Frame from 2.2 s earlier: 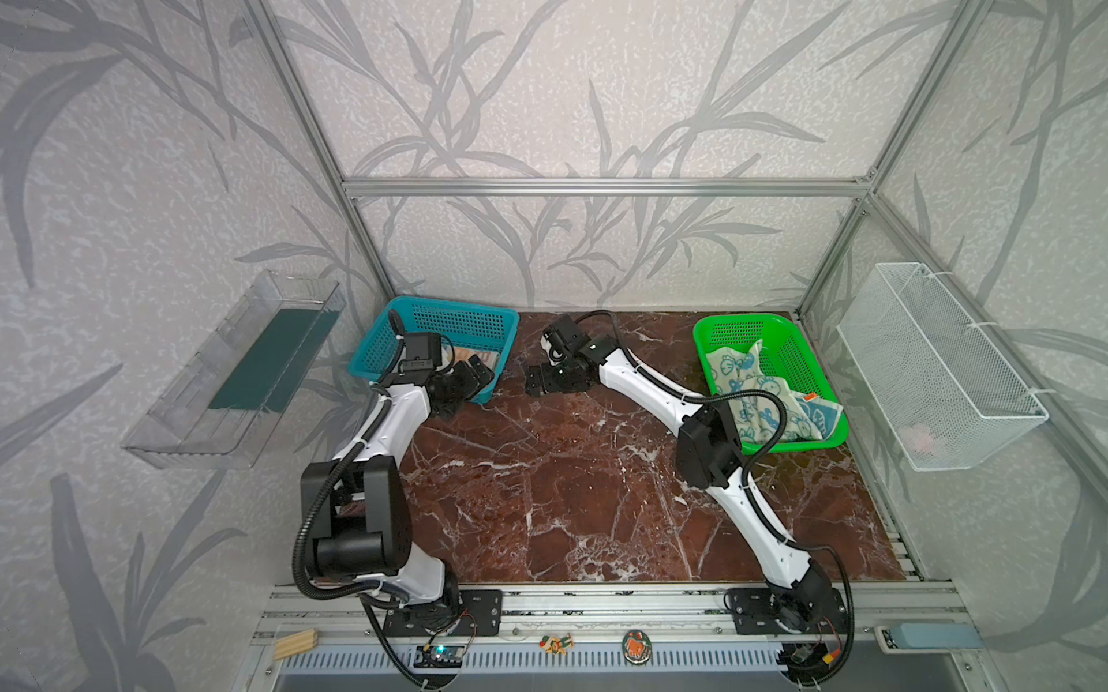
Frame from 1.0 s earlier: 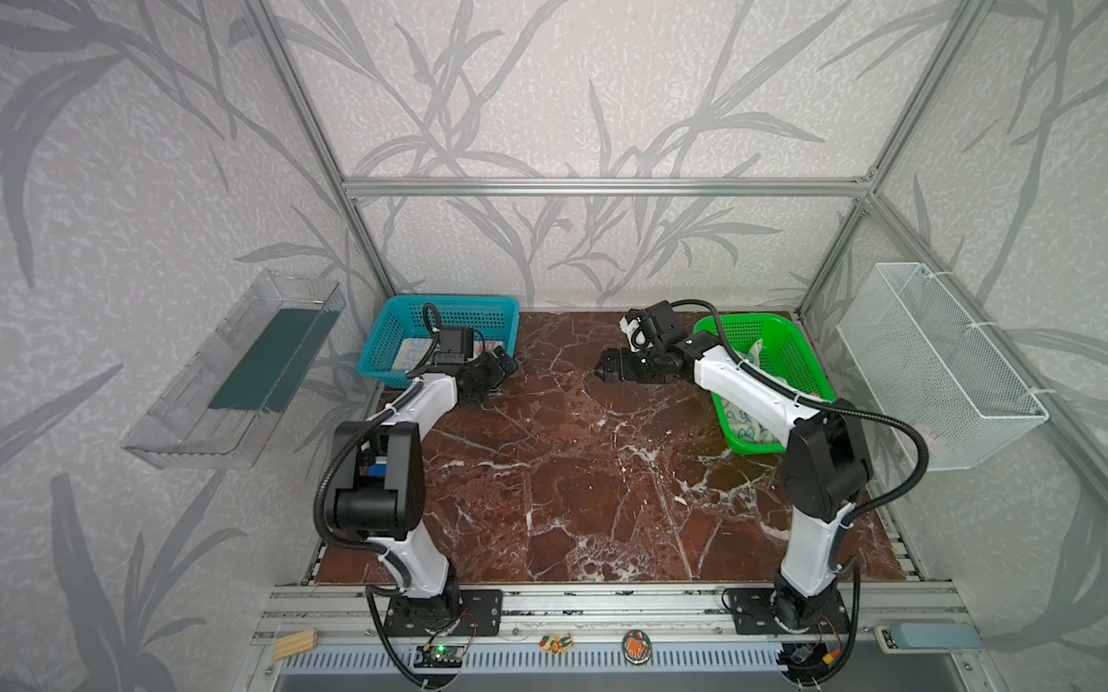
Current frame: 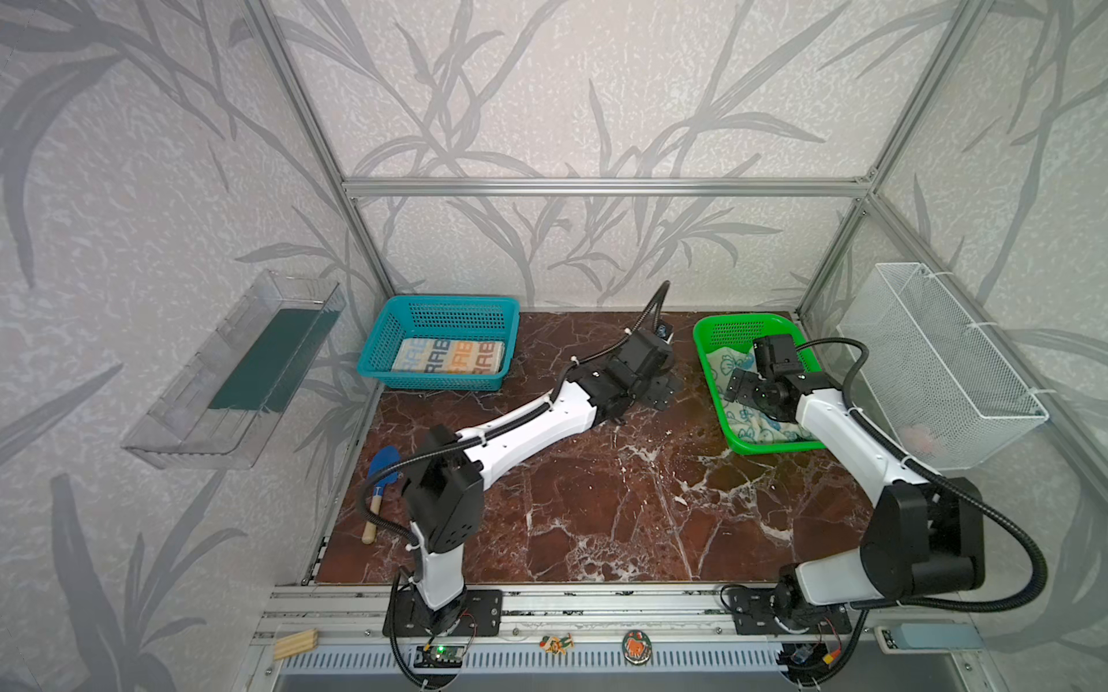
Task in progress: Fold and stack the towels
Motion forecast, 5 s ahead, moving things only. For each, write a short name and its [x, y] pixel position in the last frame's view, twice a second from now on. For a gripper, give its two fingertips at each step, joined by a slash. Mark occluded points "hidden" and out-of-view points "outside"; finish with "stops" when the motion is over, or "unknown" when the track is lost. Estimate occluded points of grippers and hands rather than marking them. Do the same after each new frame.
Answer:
blue and cream rabbit-print towel: [762, 396] [762, 396] [762, 396] [749, 362] [608, 355] [599, 396] [594, 420] [607, 417] [631, 414] [642, 413] [641, 413]
robot's left gripper: [628, 357]/[668, 380] [654, 352]/[684, 383] [652, 360]/[682, 390] [626, 350]/[661, 378] [512, 362]/[560, 372] [489, 379]/[538, 381] [484, 398]/[530, 394] [491, 403]/[537, 400] [520, 413]/[563, 409] [543, 426]/[584, 426] [556, 439]/[596, 440]
robot's right gripper: [737, 388]/[779, 403] [738, 406]/[777, 421] [745, 418]/[752, 421] [752, 344]/[752, 345] [642, 331]/[658, 331] [635, 393]/[669, 394] [578, 448]/[611, 448] [617, 433]/[650, 436] [659, 424]/[695, 426] [676, 464]/[709, 466] [678, 465]/[699, 467]

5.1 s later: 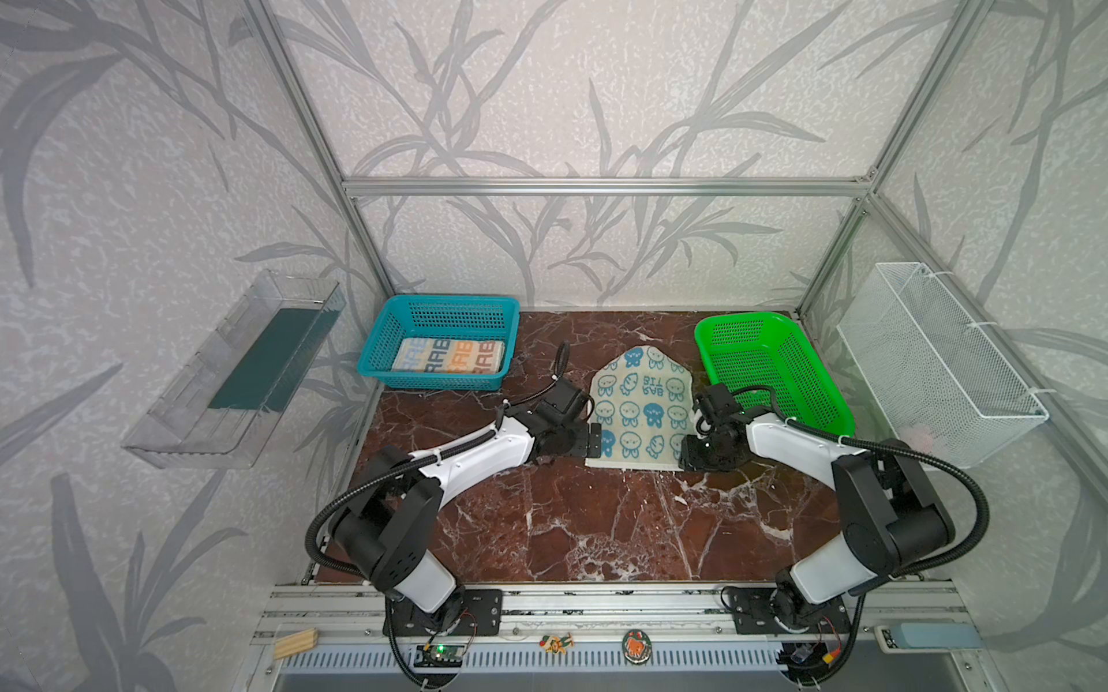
blue and cream rabbit-print towel: [641, 413] [639, 412] [639, 412] [639, 412] [636, 405] [623, 369] [612, 356] [608, 368] [618, 408] stops
robot's left gripper: [558, 442]/[599, 442] [569, 449]/[604, 450] [578, 456]/[598, 459] [581, 459]/[588, 461] [589, 462]/[589, 462] [569, 348]/[569, 348] [545, 266]/[545, 266] [508, 305]/[508, 305] [538, 294]/[538, 294] [551, 303]/[551, 303] [550, 389]/[550, 389]
robot's right gripper: [679, 465]/[698, 467] [683, 466]/[685, 466] [683, 466]/[685, 466] [682, 466]/[684, 466] [682, 466]/[684, 466] [671, 360]/[672, 360] [679, 271]/[679, 271] [711, 314]/[712, 313] [684, 297]/[685, 297] [660, 320]/[660, 320] [661, 396]/[662, 396]

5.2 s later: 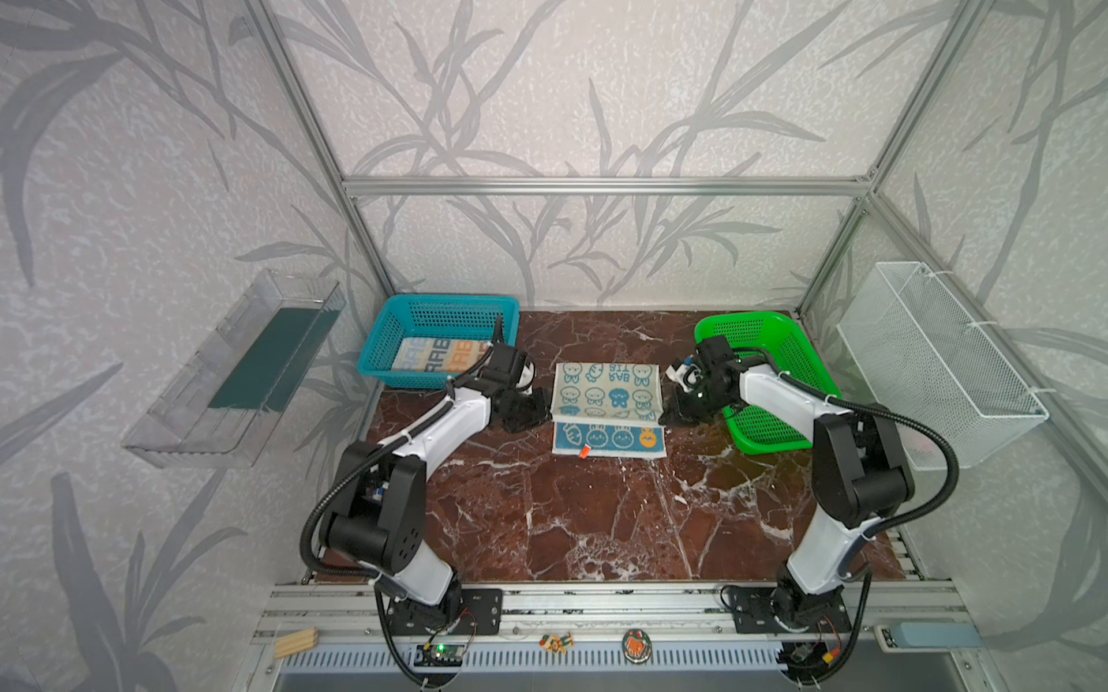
robot's left gripper: [550, 417]/[550, 417] [552, 444]/[552, 444] [553, 436]/[553, 436] [560, 448]/[560, 448] [561, 457]/[562, 456] [562, 461]/[562, 461] [561, 463]/[565, 461] [548, 458]/[574, 450] [560, 386]/[595, 374] [578, 375]/[604, 353] [573, 381]/[598, 358]
robot's right gripper: [662, 423]/[663, 423] [661, 447]/[662, 447] [663, 436]/[664, 436] [669, 442]/[670, 442] [668, 452]/[669, 452] [668, 456]/[669, 456] [665, 458]/[673, 459] [662, 453]/[689, 455] [647, 385]/[680, 390] [626, 364]/[653, 377] [623, 368]/[649, 381]

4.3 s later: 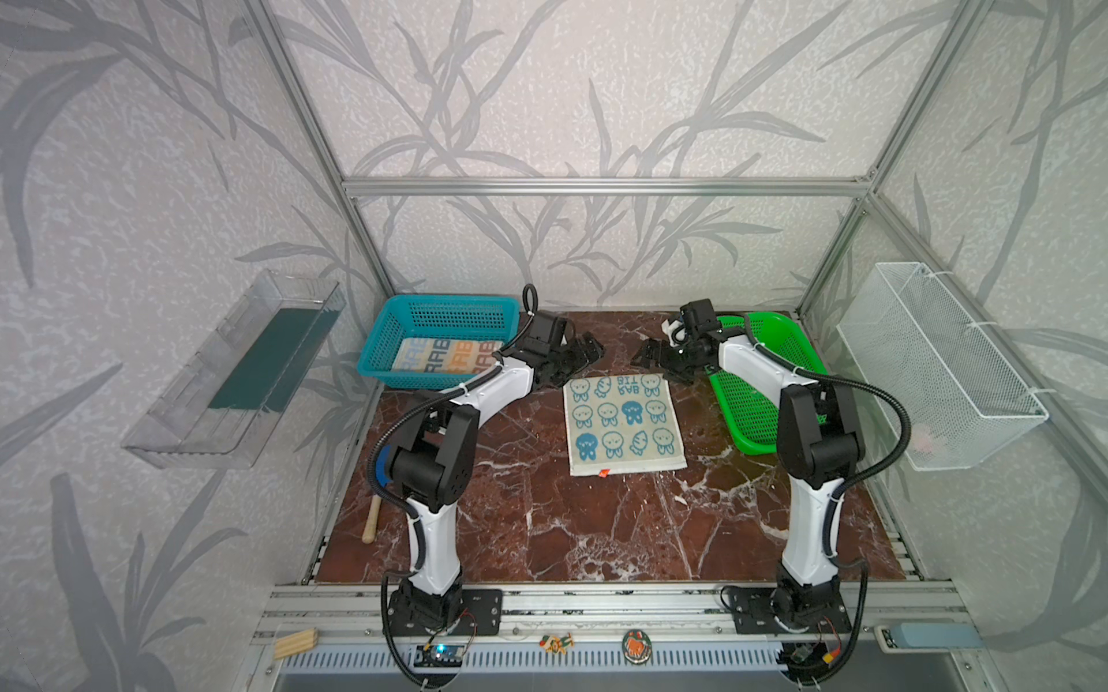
blue and cream rabbit-print towel: [623, 426] [623, 426] [621, 426] [612, 438] [604, 445] stops
robot's left gripper: [578, 370]/[605, 349] [577, 382]/[602, 359] [568, 381]/[592, 359] [560, 391]/[587, 372] [554, 398]/[581, 378] [553, 398]/[581, 379] [553, 398]/[580, 379] [553, 398]/[580, 379] [553, 398]/[580, 379] stops
robot's right gripper: [631, 363]/[660, 375] [622, 364]/[647, 379] [625, 372]/[651, 384] [616, 393]/[644, 401] [608, 383]/[635, 394] [583, 377]/[606, 395] [585, 375]/[605, 395] [613, 375]/[634, 392] [636, 381]/[661, 395] [634, 378]/[662, 385] [630, 393]/[653, 392]

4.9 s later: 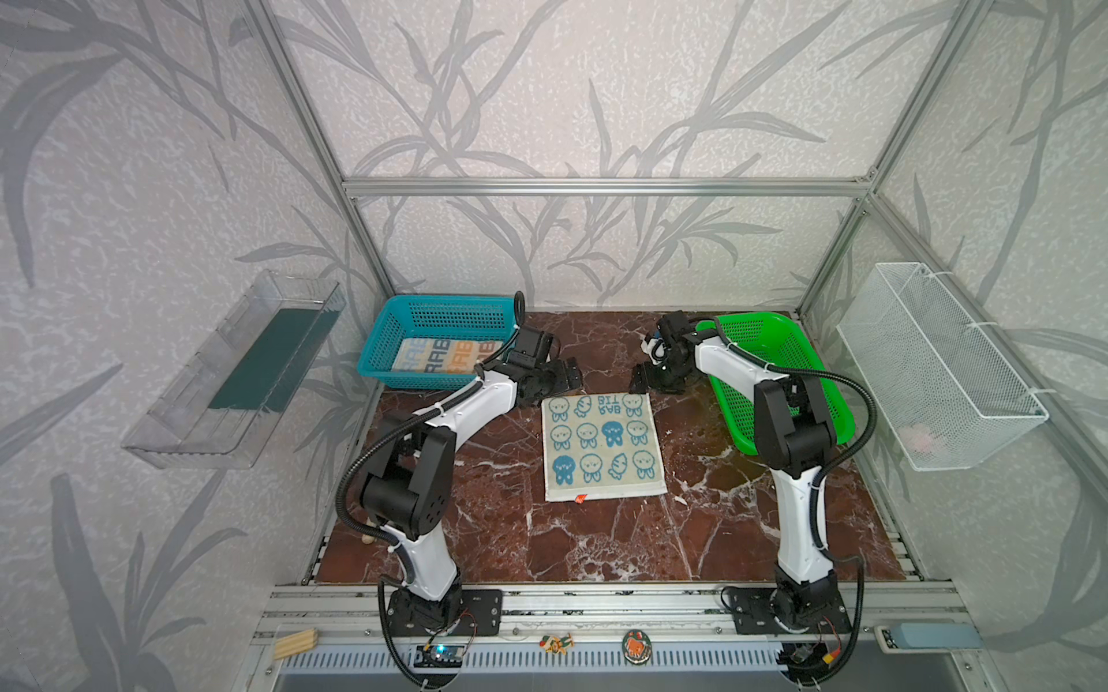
robot's left gripper: [548, 387]/[583, 376] [552, 389]/[590, 386] [544, 387]/[583, 386] [532, 388]/[571, 384] [546, 406]/[576, 400] [539, 404]/[565, 400] [543, 401]/[559, 399] [549, 402]/[554, 402] [553, 398]/[553, 398] [554, 375]/[554, 375] [552, 384]/[552, 384]
robot's right gripper: [630, 390]/[654, 391] [635, 394]/[651, 392] [638, 395]/[646, 394] [640, 396]/[640, 396] [640, 396]/[640, 396] [640, 397]/[640, 397] [640, 397]/[640, 397] [640, 397]/[640, 397] [645, 395]/[645, 395] [648, 374]/[648, 374] [654, 391]/[654, 391]

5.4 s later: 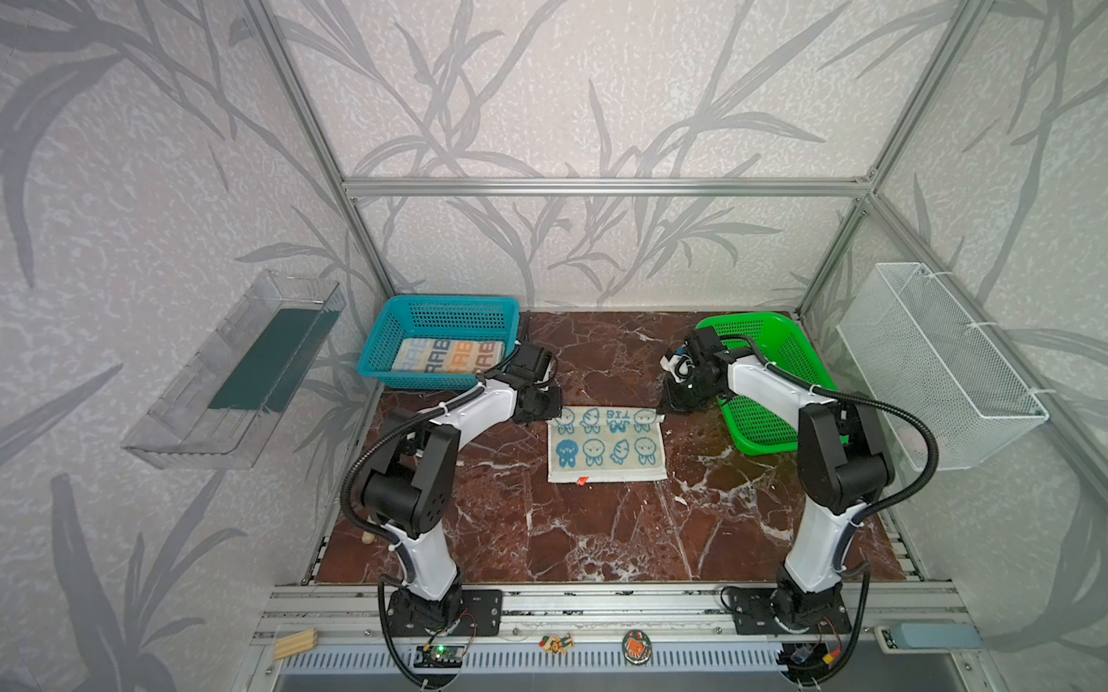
robot's left gripper: [552, 408]/[552, 408] [555, 432]/[555, 432] [551, 392]/[551, 392] [548, 398]/[548, 398] [549, 409]/[549, 409] [549, 417]/[549, 417] [543, 424]/[563, 421] [548, 415]/[585, 409] [556, 443]/[589, 430] [550, 433]/[585, 423] [527, 436]/[565, 428]
robot's right gripper: [660, 411]/[660, 411] [661, 443]/[661, 443] [652, 405]/[652, 405] [655, 407]/[655, 407] [657, 419]/[657, 419] [656, 428]/[657, 428] [654, 430]/[667, 432] [632, 426]/[656, 428] [614, 442]/[641, 449] [619, 439]/[648, 444] [634, 437]/[668, 436]

